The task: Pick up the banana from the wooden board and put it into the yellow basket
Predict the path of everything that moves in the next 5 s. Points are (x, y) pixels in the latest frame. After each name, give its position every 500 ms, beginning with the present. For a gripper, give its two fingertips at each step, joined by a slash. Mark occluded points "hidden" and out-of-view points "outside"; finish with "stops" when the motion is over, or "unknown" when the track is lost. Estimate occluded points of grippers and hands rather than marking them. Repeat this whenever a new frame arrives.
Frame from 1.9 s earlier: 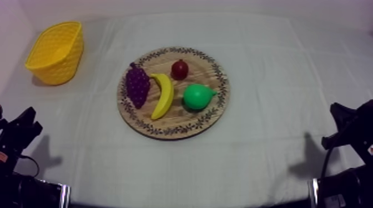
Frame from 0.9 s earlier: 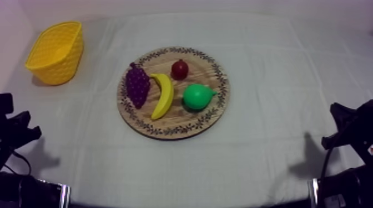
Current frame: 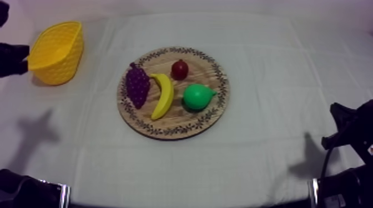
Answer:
yellow banana: (164, 96) (164, 96) (164, 96) (164, 96) (164, 96) (164, 96) (164, 96) (164, 96) (164, 96) (163, 96) (159, 69)
robot's left gripper: (28, 51)/(28, 51) (48, 22)/(48, 22) (81, 22)/(81, 22) (126, 35)/(126, 35) (153, 63)/(153, 63) (161, 67)/(163, 67) (148, 73)/(172, 74) (156, 82)/(180, 84) (157, 91)/(178, 92) (163, 95)/(176, 96) (162, 69)/(175, 70)

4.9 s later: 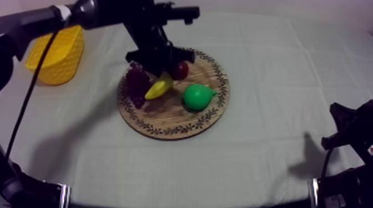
yellow banana: (163, 80) (143, 27) (72, 30) (38, 32) (48, 46) hidden hidden hidden hidden hidden hidden
robot's left gripper: (162, 79)/(175, 79) (142, 25)/(157, 23) (75, 27)/(88, 23) (37, 28)/(48, 24) (32, 27)/(46, 20) (30, 28)/(50, 19) (41, 28)/(48, 25) (41, 35)/(42, 35) (35, 61)/(35, 61) (35, 92)/(35, 92) (37, 107)/(38, 106)

